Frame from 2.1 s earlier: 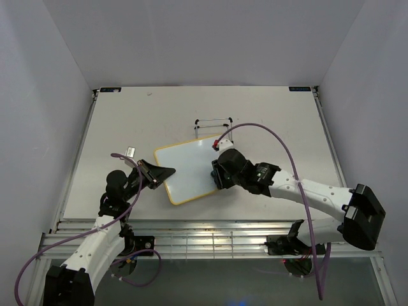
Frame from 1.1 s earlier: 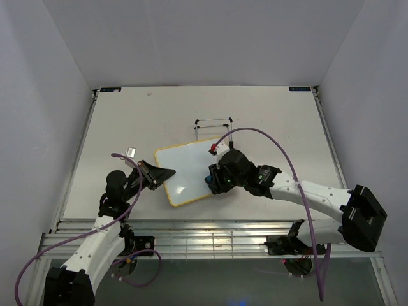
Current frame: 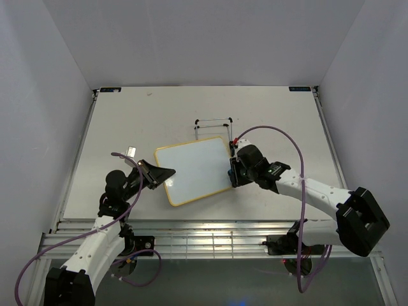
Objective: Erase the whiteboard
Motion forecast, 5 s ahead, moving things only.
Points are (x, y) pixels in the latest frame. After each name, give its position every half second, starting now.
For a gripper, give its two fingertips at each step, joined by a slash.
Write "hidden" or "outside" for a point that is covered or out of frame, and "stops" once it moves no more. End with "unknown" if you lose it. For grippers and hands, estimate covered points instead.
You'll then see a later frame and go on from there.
yellow-framed whiteboard: (196, 170) (196, 170) (195, 173) (196, 174) (197, 173) (199, 171) (197, 165) (204, 160) (189, 146) (190, 142) (206, 127)
blue bone-shaped eraser: (233, 175) (216, 179) (232, 185) (232, 188) (226, 189) (193, 199) (231, 177) (273, 175) (272, 178) stops
robot's left gripper: (175, 170)/(175, 170) (174, 170)/(174, 170) (175, 172)/(175, 171) (175, 172)/(175, 172) (175, 171)/(175, 171) (175, 169)/(175, 169) (174, 167)/(174, 167) (174, 161)/(174, 161) (162, 146)/(163, 146) (170, 143)/(171, 143) (183, 125)/(184, 126)
robot's right gripper: (231, 179)/(236, 177) (214, 181)/(219, 178) (232, 187)/(236, 184) (228, 191)/(233, 187) (222, 191)/(226, 187) (189, 203)/(193, 198) (232, 179)/(237, 177) (270, 174)/(275, 174) (269, 178)/(275, 178) (266, 173)/(280, 174) (269, 160)/(287, 161)

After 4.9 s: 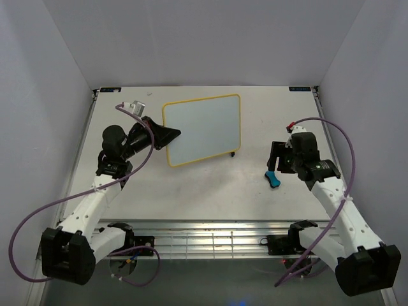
yellow-framed whiteboard: (202, 129) (217, 122) (216, 118) (214, 122) (214, 124) (213, 126) stops
robot's left gripper: (179, 130)/(179, 130) (194, 119)/(194, 119) (192, 116)/(192, 116) (191, 119)/(191, 119) (190, 121)/(190, 121) (188, 125)/(188, 125) (183, 132)/(187, 136) (158, 127)/(166, 126) (117, 125)/(135, 116) (100, 158)/(125, 154) (99, 164)/(126, 161)
robot's right gripper: (268, 163)/(285, 164) (266, 167)/(286, 166) (266, 172)/(285, 171) (265, 173)/(285, 171) (264, 173)/(283, 170) (264, 172)/(282, 169) (263, 172)/(282, 168) (266, 168)/(285, 165) (280, 160)/(302, 160) (297, 164)/(323, 162) (301, 171)/(327, 169)

